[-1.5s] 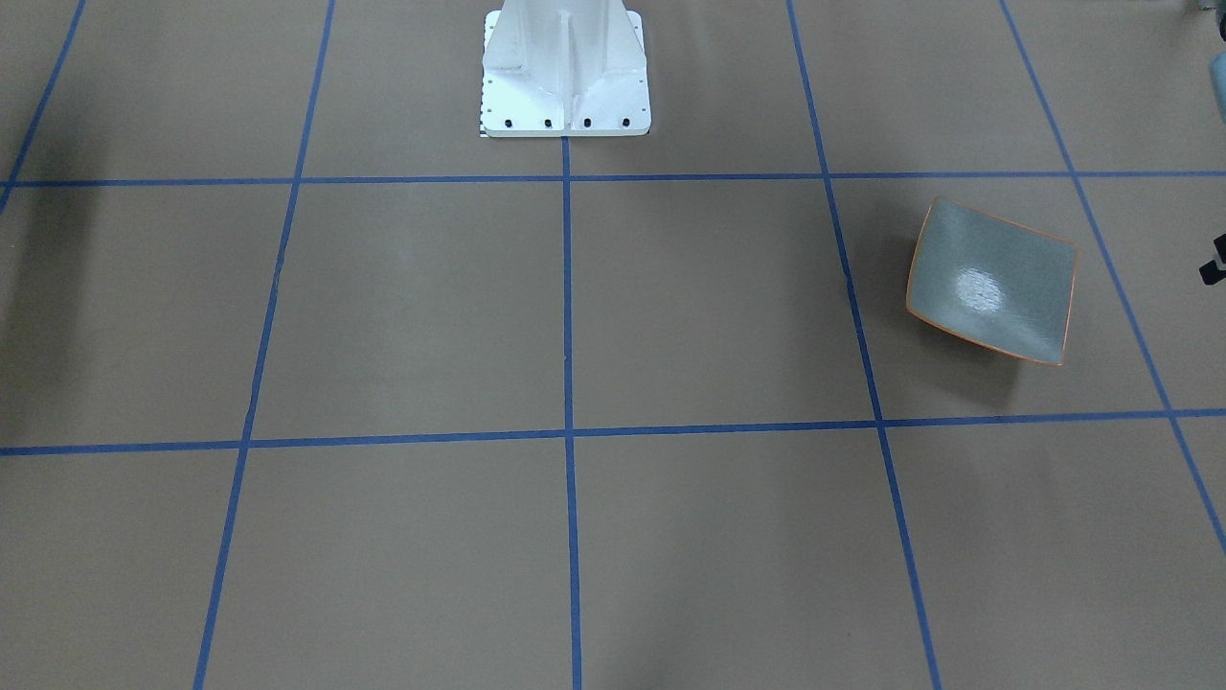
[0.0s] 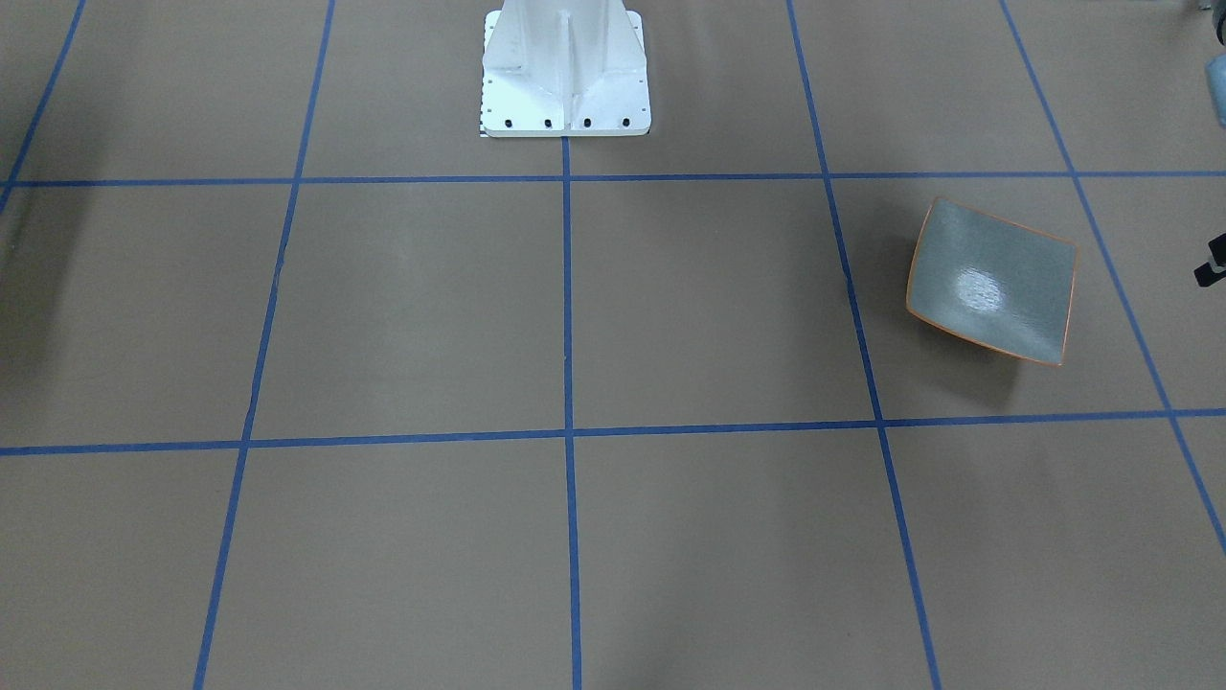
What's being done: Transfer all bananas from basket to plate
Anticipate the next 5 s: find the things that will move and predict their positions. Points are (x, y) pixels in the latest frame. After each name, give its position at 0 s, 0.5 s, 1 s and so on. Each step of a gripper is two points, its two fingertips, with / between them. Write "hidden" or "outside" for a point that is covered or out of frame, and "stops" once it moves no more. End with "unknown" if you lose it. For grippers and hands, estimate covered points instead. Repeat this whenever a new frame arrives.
yellow banana: hidden hidden hidden hidden hidden hidden hidden hidden (120, 316) (258, 301) (397, 285)
robot's left gripper: outside/(1200, 280) outside/(1200, 280) outside/(1200, 279) outside/(1199, 278) outside/(1199, 278) outside/(1200, 278) outside/(1198, 282) (1208, 313)/(1136, 295) (1032, 322)/(968, 299) (850, 313)/(787, 287) (753, 302)/(695, 261)
robot's right gripper: outside outside outside outside outside outside outside outside (110, 337)/(83, 341) (320, 339)/(294, 343) (460, 299)/(433, 305)

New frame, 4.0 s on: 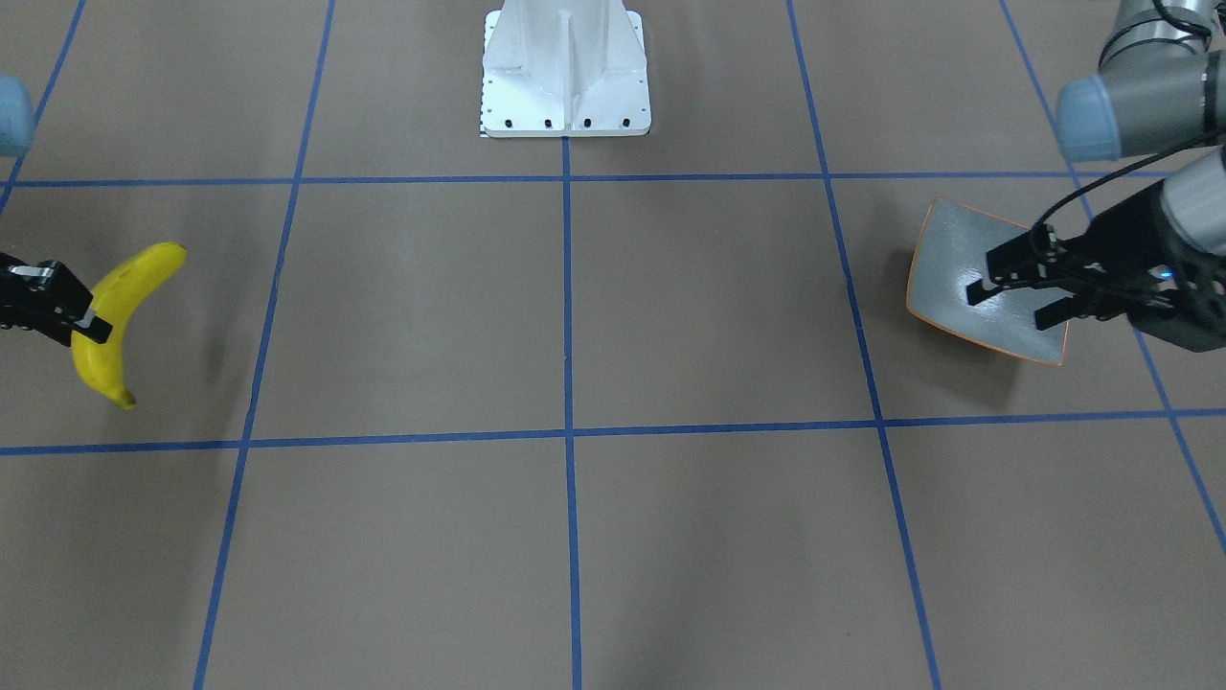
yellow banana: (117, 316) (255, 301) (394, 286) (507, 274) (543, 274) (577, 274) (585, 270) (591, 268) (595, 268) (598, 267) (641, 268)
robot's left gripper: (1037, 322)/(973, 299) (853, 314)/(790, 288) (755, 302)/(696, 261) (695, 285)/(646, 230) (669, 270)/(620, 210) (637, 259)/(587, 201) (629, 255)/(579, 198) (624, 251)/(576, 196) (618, 248)/(576, 201) (603, 236)/(580, 211) (604, 234)/(582, 211)
robot's right gripper: (106, 337)/(79, 340) (316, 340)/(289, 343) (458, 300)/(432, 305) (513, 288)/(487, 295) (554, 286)/(527, 293) (580, 284)/(552, 290) (588, 280)/(561, 286) (596, 276)/(568, 282) (600, 271)/(572, 278) (603, 268)/(575, 276) (591, 258)/(539, 277)

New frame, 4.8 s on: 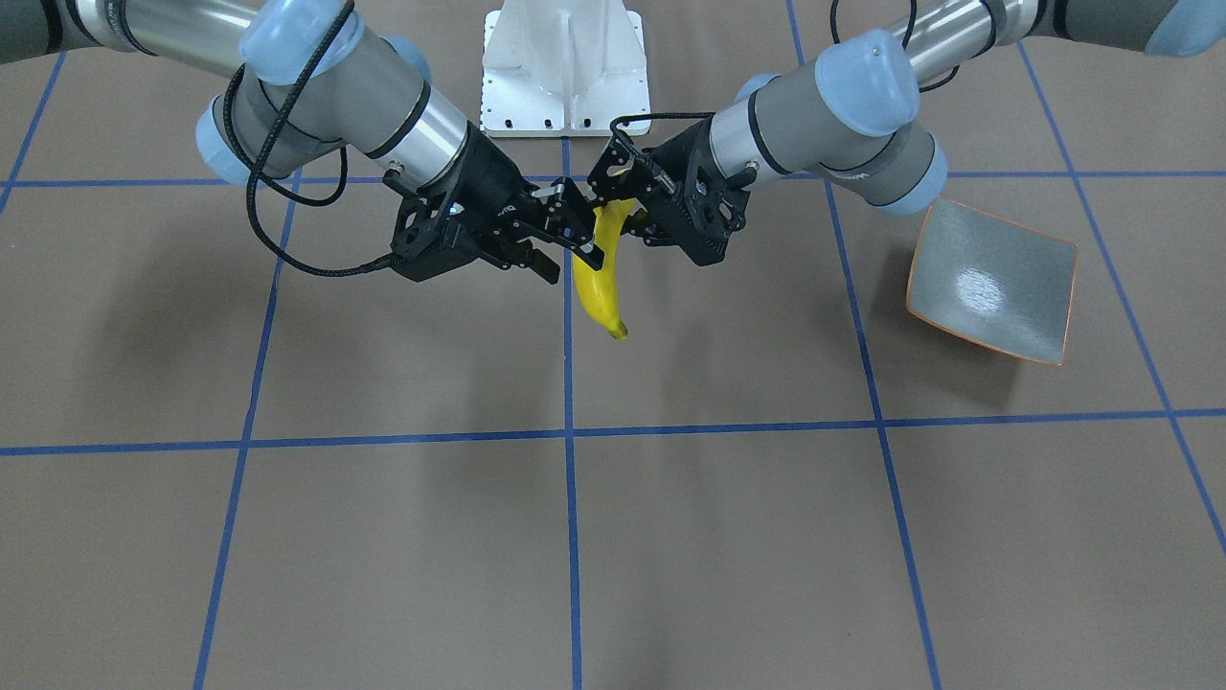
yellow banana: (600, 266) (711, 270) (821, 275) (911, 282) (1002, 289) (1040, 290) (1040, 289) (1031, 286) (1023, 285) (1013, 286) (991, 281)
robot's left gripper: (602, 233)/(580, 210) (641, 236)/(618, 215) (808, 251)/(788, 235) (952, 262)/(932, 250) (1011, 276)/(988, 270) (1024, 270)/(997, 269) (1021, 270)/(994, 270) (1012, 266)/(985, 266) (1012, 266)/(985, 266) (1021, 263)/(980, 262) (1024, 263)/(971, 260)
robot's right gripper: (598, 266)/(560, 278) (558, 250)/(501, 274) (506, 268)/(451, 287) (480, 289)/(426, 303) (472, 301)/(418, 314) (473, 309)/(419, 322) (473, 316)/(418, 328) (473, 319)/(419, 330) (474, 320)/(419, 331) (473, 321)/(419, 332) (464, 325)/(410, 335)

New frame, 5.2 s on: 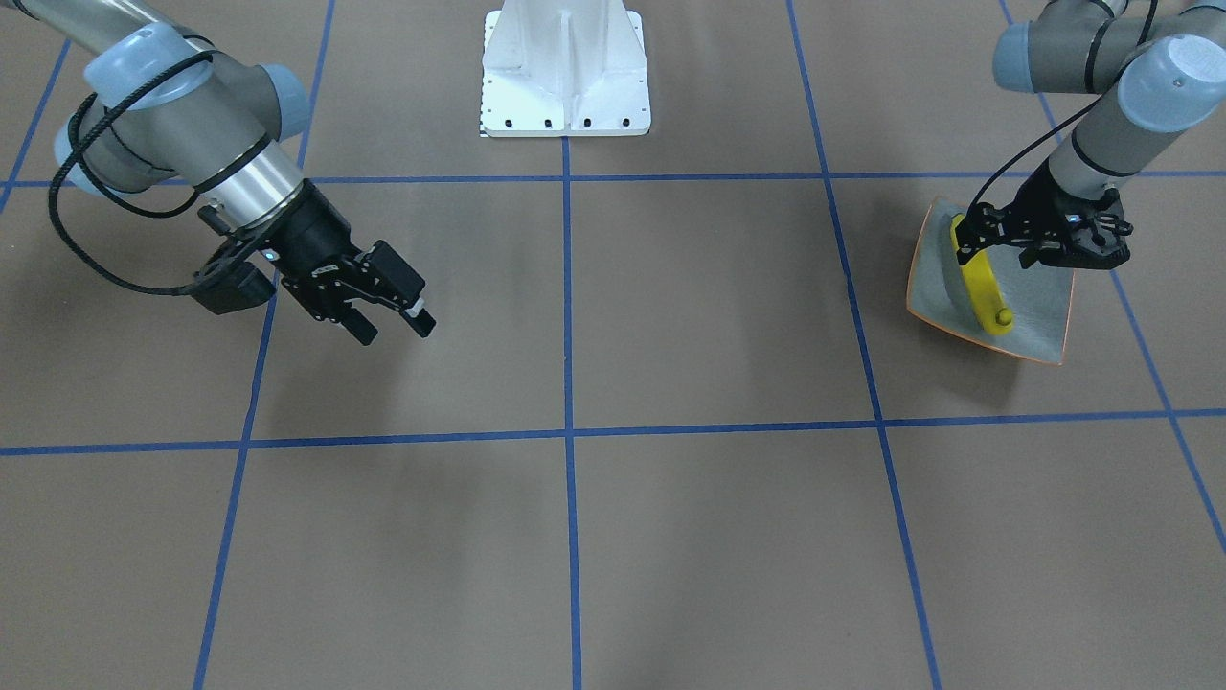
robot's left gripper: (1019, 264)/(961, 260) (998, 264)/(939, 258) (997, 264)/(936, 258) (995, 264)/(933, 261) (990, 265)/(929, 262) (989, 265)/(927, 261) (988, 264)/(927, 261) (987, 262)/(925, 258) (978, 255)/(918, 254) (974, 257)/(913, 256) (956, 266)/(895, 263)
robot's right gripper: (427, 334)/(374, 342) (194, 349)/(137, 357) outside outside outside outside outside outside outside outside outside

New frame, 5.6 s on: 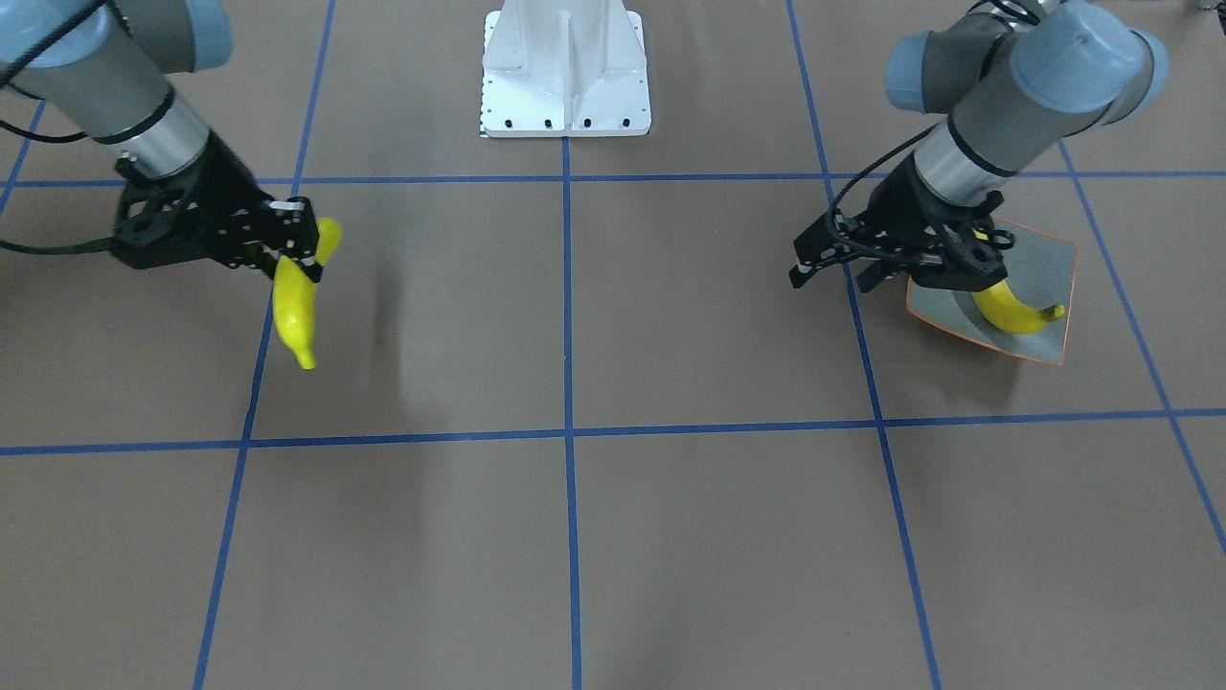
bright yellow banana: (299, 291) (454, 267) (516, 272) (538, 265) (552, 254) (566, 242) (572, 238) (576, 236) (622, 258) (676, 284) (798, 317)
robot's left gripper: (862, 287)/(799, 281) (737, 263)/(675, 239) (676, 236)/(620, 194) (642, 216)/(592, 165) (615, 211)/(569, 155) (602, 212)/(555, 155) (596, 214)/(551, 159) (585, 209)/(552, 169) (577, 201)/(558, 180) (654, 246)/(634, 232) (807, 293)/(786, 286)
robot's right gripper: (313, 279)/(284, 284) (479, 256)/(452, 262) (536, 262)/(509, 268) (556, 257)/(529, 266) (573, 243)/(548, 252) (583, 230)/(558, 240) (587, 219)/(562, 230) (590, 214)/(565, 226) (588, 193)/(540, 223) (496, 208)/(444, 238) (440, 254)/(389, 275)

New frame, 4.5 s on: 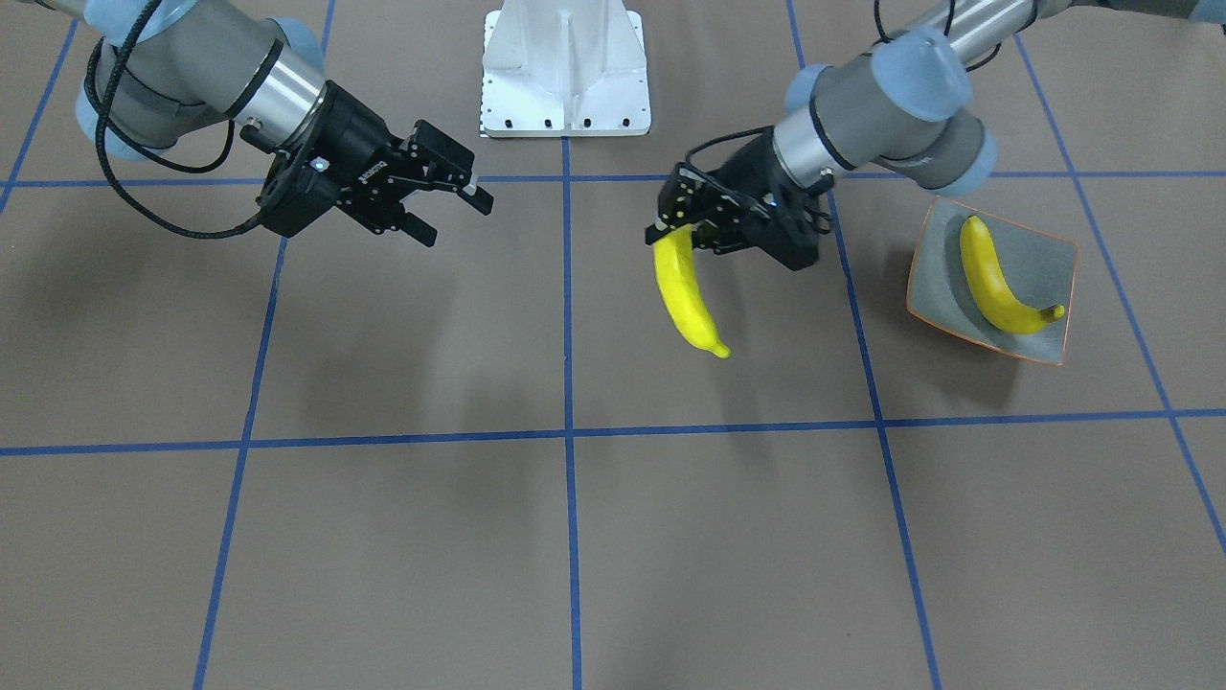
bright yellow banana: (680, 286) (808, 319) (929, 349) (960, 328) (987, 309) (986, 301) stops
robot's left gripper: (668, 252)/(647, 239) (815, 296)/(794, 289) (913, 317)/(887, 311) (982, 287)/(952, 285) (977, 267)/(948, 265) (979, 255)/(951, 253) (977, 251)/(949, 250) (984, 250)/(932, 247) (972, 248)/(902, 240) (943, 251)/(874, 239) (937, 253)/(868, 244)
robot's right gripper: (490, 212)/(438, 242) (437, 257)/(387, 277) (423, 287)/(372, 301) (426, 300)/(375, 311) (426, 303)/(375, 313) (427, 302)/(376, 313) (428, 302)/(378, 312) (428, 301)/(377, 312) (400, 307)/(350, 316) (159, 351)/(104, 357) outside

